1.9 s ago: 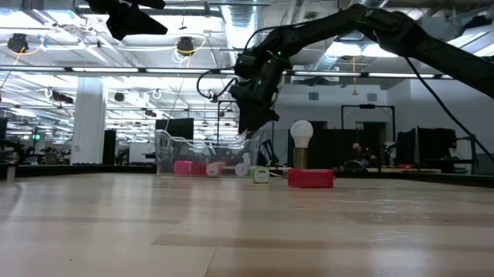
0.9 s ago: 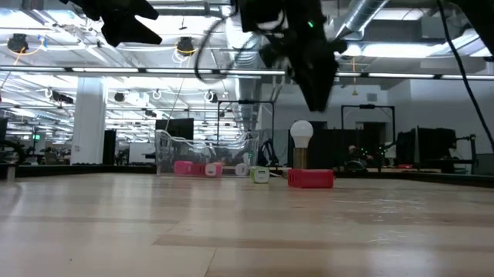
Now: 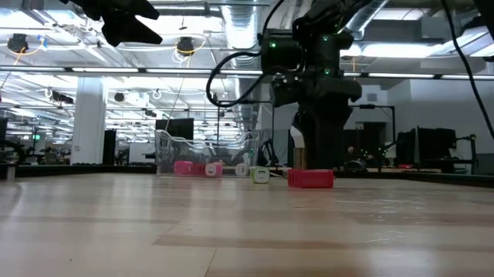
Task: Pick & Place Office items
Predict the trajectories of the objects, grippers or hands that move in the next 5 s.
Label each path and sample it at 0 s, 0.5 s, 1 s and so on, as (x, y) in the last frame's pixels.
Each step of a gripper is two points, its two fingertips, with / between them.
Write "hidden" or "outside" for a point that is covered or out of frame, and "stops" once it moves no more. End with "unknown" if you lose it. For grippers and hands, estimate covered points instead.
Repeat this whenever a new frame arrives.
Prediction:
red stapler: (310, 178) (310, 178) (310, 178) (310, 178) (291, 157) (253, 87) (233, 88) (224, 115) (232, 139) (229, 157) (225, 170)
robot's left gripper: (162, 41)/(158, 20) (163, 39)/(160, 17) (163, 39)/(159, 17) (164, 36)/(161, 14) (164, 36)/(161, 14) (165, 36)/(161, 14) (166, 33)/(162, 11) stops
robot's right gripper: (323, 159)/(311, 163) (312, 163)/(299, 164) (321, 178)/(306, 178) (313, 188)/(304, 184) (288, 166)/(286, 166) (231, 66)/(235, 72) (231, 68)/(236, 78) (212, 114)/(218, 123) (223, 141)/(230, 146) (226, 142)/(234, 148) (221, 100)/(227, 107)

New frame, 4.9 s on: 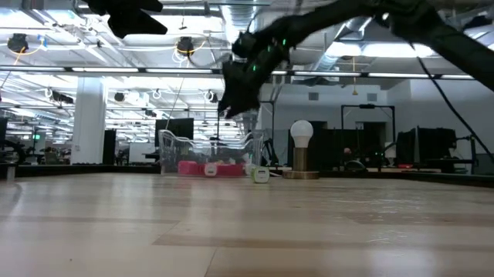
green and white stapler: (260, 175) (260, 175) (260, 175) (261, 175) (262, 175) (266, 175) (265, 163) (268, 104) (254, 91) (232, 104) (235, 122)
robot's left gripper: (167, 32)/(162, 12) (166, 34)/(162, 14) (163, 38)/(162, 15) (160, 36)/(157, 8) (160, 36)/(157, 9) (160, 36)/(157, 9) (160, 36)/(157, 9) (159, 38)/(155, 12) (157, 39)/(153, 14) (159, 34)/(154, 9) (158, 35)/(154, 10)
robot's right gripper: (219, 113)/(225, 119) (258, 109)/(262, 115) (254, 156)/(268, 152) (243, 166)/(264, 167) (257, 178)/(278, 177) (253, 184)/(274, 183) (256, 184)/(265, 184) (254, 114)/(263, 117) (245, 90)/(252, 96) (222, 104)/(229, 108) (229, 135)/(236, 137)

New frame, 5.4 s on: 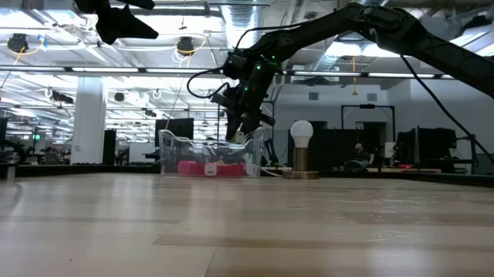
green and white stapler: (238, 137) (243, 150) (244, 152) (249, 161) (253, 170) (253, 170) (253, 170) (253, 170) (252, 170) (249, 170) (247, 170)
robot's left gripper: (158, 36)/(154, 10) (158, 36)/(154, 10) (158, 36)/(154, 10) (158, 36)/(154, 10) (157, 37)/(153, 11) (158, 36)/(153, 11) (156, 40)/(151, 16) (150, 42)/(145, 13) stops
robot's right gripper: (229, 140)/(236, 142) (234, 152)/(241, 154) (235, 155)/(243, 156) (224, 146)/(234, 149) (206, 131)/(213, 134) (208, 130)/(209, 130) (230, 120)/(230, 120) (271, 99)/(271, 99) (285, 135)/(285, 135) (273, 138)/(273, 138) (273, 137)/(273, 137)

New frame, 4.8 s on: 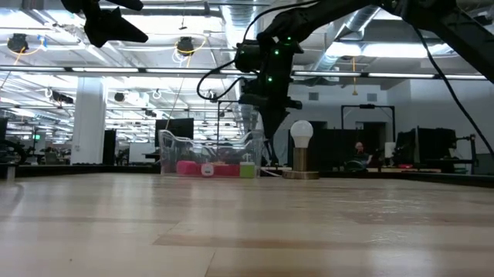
robot's left gripper: (148, 39)/(142, 11) (148, 40)/(142, 12) (122, 67)/(103, 46) (123, 30)/(93, 11) (126, 53)/(101, 36) (130, 64)/(106, 47) (136, 90)/(124, 68) (135, 105)/(125, 82) stops
robot's right gripper: (267, 137)/(267, 137) (275, 97)/(275, 97) (310, 12)/(310, 12) (331, 11)/(331, 11) (309, 26)/(309, 26) (324, 37)/(324, 37) (350, 54)/(350, 54) (357, 84)/(357, 84) (373, 62)/(373, 62) (387, 61)/(387, 61) (382, 74)/(382, 74)

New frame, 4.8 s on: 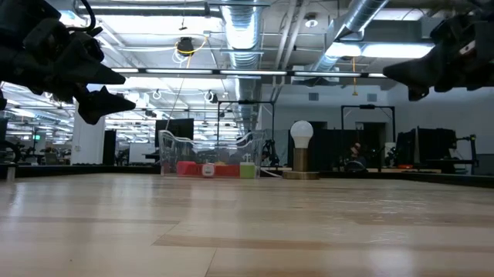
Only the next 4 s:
robot's right gripper: (382, 74)/(382, 74) (380, 85)/(380, 85) (378, 93)/(378, 93) stops

